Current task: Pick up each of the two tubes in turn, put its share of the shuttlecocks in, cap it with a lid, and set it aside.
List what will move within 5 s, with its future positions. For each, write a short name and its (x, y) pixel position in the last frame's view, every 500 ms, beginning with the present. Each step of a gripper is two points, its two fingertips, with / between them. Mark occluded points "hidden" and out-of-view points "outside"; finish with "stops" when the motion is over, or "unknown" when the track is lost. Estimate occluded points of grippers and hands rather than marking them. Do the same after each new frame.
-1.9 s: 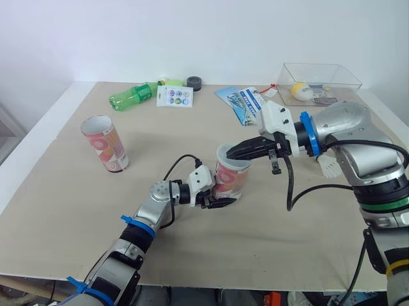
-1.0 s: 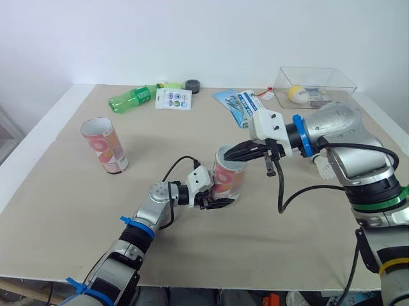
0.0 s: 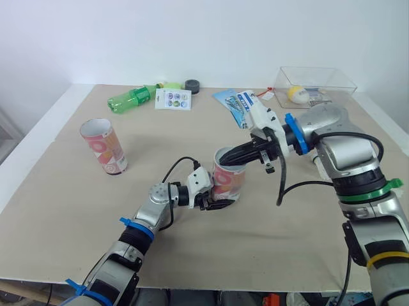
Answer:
pink patterned tube: (228, 177) (231, 176) (231, 176) (229, 176) (227, 177) (225, 178) (223, 178) (221, 178) (222, 178) (223, 178) (245, 166)
white round lid: (230, 159) (234, 158) (235, 158) (233, 159) (231, 160) (229, 161) (227, 161) (225, 162) (226, 162) (227, 162) (253, 149)
left gripper: (235, 201)/(226, 175) (236, 201)/(227, 174) (232, 202)/(224, 175) (220, 205)/(213, 178) (212, 210)/(204, 183) (207, 217)/(197, 189) (205, 217)/(195, 189) (204, 216)/(194, 188) (204, 214)/(194, 187) (204, 213)/(194, 186) (206, 212)/(197, 184)
right gripper: (220, 164)/(219, 161) (245, 160)/(250, 147) (254, 169)/(261, 149) (236, 198)/(245, 176) (223, 209)/(235, 185) (214, 207)/(228, 182) (207, 205)/(222, 181) (204, 202)/(220, 180) (204, 203)/(220, 181) (204, 205)/(221, 182) (220, 190)/(239, 170)

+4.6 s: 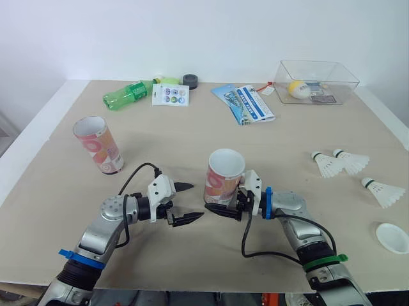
pink patterned tube: (224, 178) (250, 163) (276, 148) hidden hidden hidden hidden hidden hidden hidden hidden
white round lid: (227, 162) (259, 146) (291, 129) hidden hidden hidden hidden hidden hidden hidden hidden
white round lid: (394, 239) (394, 239) (394, 239) (394, 239) (394, 239) (399, 240) (405, 239) (403, 238) (396, 238) (395, 237) hidden
left gripper: (204, 213)/(194, 185) (207, 212)/(197, 184) (209, 211)/(201, 183) (213, 210)/(208, 182) (214, 212)/(211, 183) (212, 214)/(208, 185) (211, 213)/(207, 184) (213, 215)/(209, 186) (217, 216)/(214, 187) (218, 215)/(215, 187) (210, 204)/(201, 179)
right gripper: (204, 205)/(221, 182) (223, 186)/(243, 168) (242, 167)/(266, 154) (398, 176)/(408, 172) outside outside outside outside outside outside (306, 189)/(333, 181)

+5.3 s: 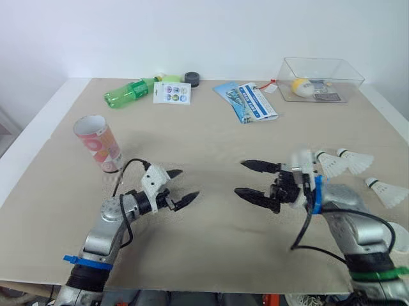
pink patterned tube: (104, 145) (102, 144) (101, 142) (102, 141) (103, 139) (101, 140) (101, 143) (135, 151) (198, 165) (218, 172) (227, 175)
left gripper: (199, 192)/(183, 171) (165, 182)/(141, 171) (130, 172)/(98, 171) (126, 163)/(93, 163) (130, 154)/(97, 152) (128, 153)/(96, 151) (128, 156)/(97, 153) (153, 171)/(130, 158) (196, 193)/(186, 171) (205, 199)/(203, 175) (212, 200)/(210, 177)
right gripper: (234, 190)/(240, 163) (217, 189)/(222, 161) (200, 187)/(204, 160) (197, 186)/(203, 159) (199, 184)/(207, 158) (199, 183)/(208, 156) (201, 181)/(209, 154) (214, 169)/(227, 146) (250, 161)/(273, 148) (266, 185)/(287, 165) (290, 188)/(312, 171)

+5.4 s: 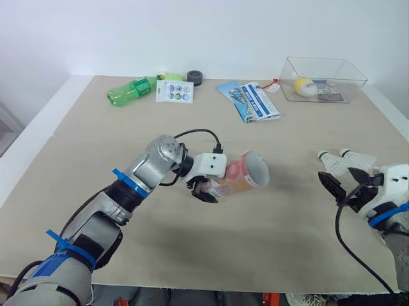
pink patterned tube: (235, 177) (238, 175) (237, 173) (236, 171) (234, 170) (232, 168) (236, 168) (241, 169) stops
white feather shuttlecock: (330, 165) (331, 165) (332, 162) (321, 156) (290, 156) (260, 156) (254, 158) (253, 161) stops
left gripper: (218, 202)/(217, 178) (220, 202)/(219, 178) (220, 199)/(219, 176) (220, 197)/(218, 174) (220, 196)/(217, 173) (220, 195)/(216, 172) (223, 196)/(219, 173) (227, 197)/(223, 174) stops
right gripper: (319, 172)/(348, 168) (311, 166)/(337, 162) (312, 160)/(331, 158) (312, 158)/(320, 156) (288, 162)/(292, 154) (264, 166)/(265, 152) (305, 169)/(323, 159) (362, 172)/(401, 168) (371, 183)/(408, 179) (375, 189)/(408, 185) (358, 189)/(393, 190)

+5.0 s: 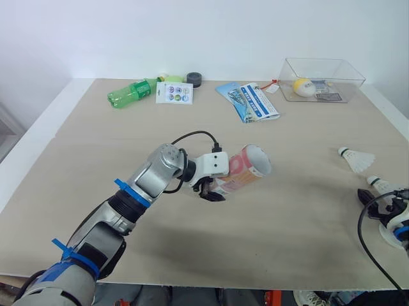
pink patterned tube: (238, 171) (238, 170) (237, 170) (238, 165) (235, 162) stops
white feather shuttlecock: (251, 163) (250, 162) (250, 162) (249, 157) (247, 155) hidden hidden hidden hidden hidden hidden
white feather shuttlecock: (388, 193) (390, 189) (394, 186) (330, 106) (265, 134) (257, 146) (253, 149) (251, 151) (250, 152) stops
left gripper: (226, 200)/(221, 176) (224, 200)/(220, 176) (224, 200)/(220, 176) (226, 193)/(220, 170) (225, 190)/(218, 167) (225, 189)/(218, 166) (226, 189)/(219, 166) (226, 189)/(219, 166) (225, 190)/(219, 167) stops
right gripper: (358, 189)/(393, 190) (365, 187)/(389, 188) (380, 187)/(389, 187) (321, 120)/(332, 116) (264, 146)/(270, 138) (258, 155)/(260, 141) (268, 157)/(269, 137) (325, 149)/(347, 134) (346, 163)/(376, 160) (341, 161)/(366, 160) (346, 158)/(357, 157)

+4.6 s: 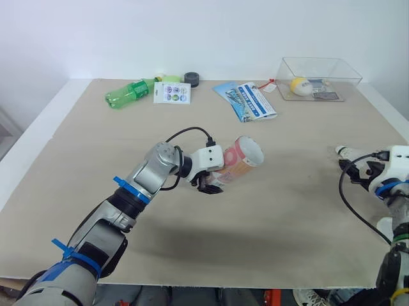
white feather shuttlecock: (355, 158) (355, 157) (346, 147) (279, 117) (254, 138) (251, 146) (249, 150) hidden hidden (242, 153) (236, 146)
left gripper: (223, 191)/(217, 168) (222, 191)/(217, 168) (222, 191)/(216, 168) (220, 189)/(214, 166) (222, 189)/(215, 166) (222, 189)/(216, 166) (222, 189)/(216, 166) (221, 188)/(214, 166) (221, 188)/(215, 166) (223, 188)/(216, 166) (230, 186)/(220, 162)
right gripper: (339, 160)/(364, 160) (348, 157)/(355, 156) (337, 150)/(344, 149) (285, 130)/(291, 124) (259, 152)/(265, 143) (250, 151)/(252, 145) (240, 153)/(240, 150) (231, 160)/(230, 157) (231, 158)/(230, 155) (246, 142)/(245, 139) (270, 125)/(271, 121)

